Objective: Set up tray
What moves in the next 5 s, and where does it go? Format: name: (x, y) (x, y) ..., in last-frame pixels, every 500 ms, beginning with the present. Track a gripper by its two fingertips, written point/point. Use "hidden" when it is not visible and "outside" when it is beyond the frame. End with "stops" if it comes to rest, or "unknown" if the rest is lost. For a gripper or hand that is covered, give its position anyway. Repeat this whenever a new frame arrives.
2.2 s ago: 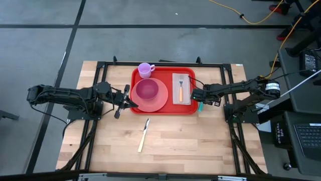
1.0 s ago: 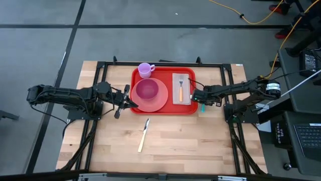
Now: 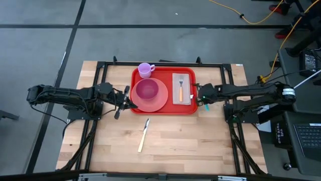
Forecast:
spoon with teal handle: (202, 97) (199, 98) (189, 97) (181, 97) (175, 90) (174, 88) stops
robot's right gripper: (202, 100)/(204, 99) (199, 100)/(200, 99) (188, 98)/(189, 96) (180, 100)/(181, 99) (175, 92)/(177, 92) (174, 91)/(175, 91) stops

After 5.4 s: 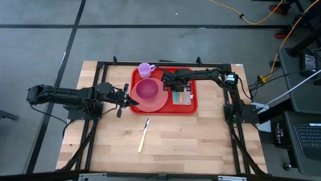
robot's left gripper: (139, 104)/(139, 104) (139, 104)/(139, 104) (139, 104)/(139, 104) (139, 104)/(139, 104) (139, 104)/(139, 104) (139, 105)/(139, 105) (138, 109)/(138, 109) (138, 113)/(138, 113) (145, 118)/(145, 118) (145, 128)/(145, 128) (148, 134)/(148, 134)
robot's right gripper: (174, 91)/(177, 91) (174, 91)/(177, 91) (174, 91)/(177, 91) (174, 88)/(177, 88) (171, 84)/(174, 83) (169, 85)/(170, 85) (169, 96)/(170, 95) (171, 109)/(171, 108) (171, 110)/(171, 109) (171, 109)/(171, 108) (171, 107)/(171, 106)

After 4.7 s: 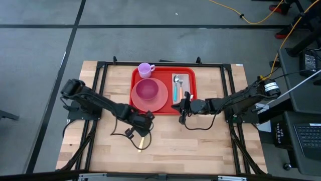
knife with pale yellow handle: (144, 135) (144, 135) (144, 135) (144, 135) (143, 135) (143, 135) (143, 133) (142, 129) (141, 125) (140, 124) (140, 115)
robot's left gripper: (146, 129)/(146, 129) (149, 135)/(148, 135) (148, 131)/(146, 132) (146, 132)/(143, 133) (145, 135)/(142, 135) (144, 135)/(142, 135) (143, 134)/(142, 134) (143, 126)/(142, 127) (143, 129)/(142, 130) (138, 126)/(137, 127) (141, 114)/(140, 115)

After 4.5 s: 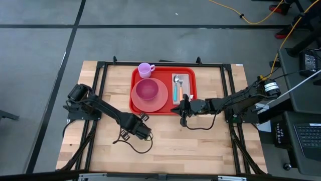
knife with pale yellow handle: (140, 124) (140, 115) (142, 106) (149, 95) (158, 83) (162, 80) (164, 80) (166, 79) (168, 79) stops
robot's left gripper: (138, 126)/(137, 127) (141, 114)/(140, 115) (144, 106)/(143, 106) (149, 95)/(148, 95) (159, 83)/(158, 83) (163, 81)/(162, 81) (163, 81)/(162, 81) (166, 80)/(165, 80) (169, 80)/(168, 80) stops
robot's right gripper: (171, 111)/(171, 110) (170, 111)/(170, 110) (168, 109)/(168, 108) (167, 102)/(168, 101) (172, 87)/(172, 87) (170, 85)/(170, 84) (168, 85)/(169, 82) (168, 87)/(169, 82) (168, 87)/(169, 83) (168, 85)/(169, 82) (168, 86)/(168, 85)

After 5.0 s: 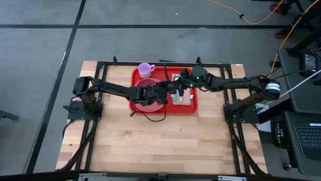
knife with pale yellow handle: (169, 80) (169, 81) (169, 80) (169, 80) (169, 79) (181, 77) (188, 79) (192, 84) (191, 89) (186, 90) (186, 90)
robot's left gripper: (170, 81)/(169, 81) (171, 82)/(169, 82) (171, 86)/(168, 87) (161, 94)/(160, 95) (155, 91)/(155, 91) (144, 87)/(144, 87) (144, 87)/(144, 87) (144, 85)/(144, 85) (143, 83)/(143, 83) stops
robot's right gripper: (168, 86)/(168, 85) (168, 87)/(168, 86) (169, 86)/(169, 85) (169, 85)/(169, 84) (169, 83)/(169, 82) (178, 81)/(179, 80) (186, 85)/(187, 84) (192, 88)/(193, 88) (190, 92)/(191, 92) (185, 94)/(186, 94) (185, 90)/(186, 90)

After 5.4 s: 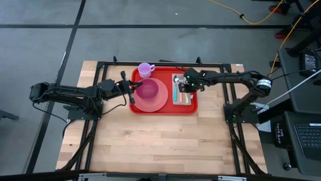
robot's left gripper: (143, 83)/(143, 83) (143, 83)/(143, 83) (143, 83)/(143, 83) (143, 83)/(143, 83) (143, 83)/(143, 83) (143, 83)/(143, 83) (144, 85)/(144, 86) (144, 86)/(144, 86) (141, 87)/(141, 87) (130, 88)/(130, 88) (125, 87)/(125, 87)
robot's right gripper: (184, 92)/(185, 92) (184, 91)/(185, 91) (184, 90)/(185, 90) (184, 90)/(185, 91) (186, 91)/(188, 91) (186, 91)/(187, 91) (187, 88)/(188, 88) (189, 82)/(189, 82) (184, 80)/(184, 79) stops

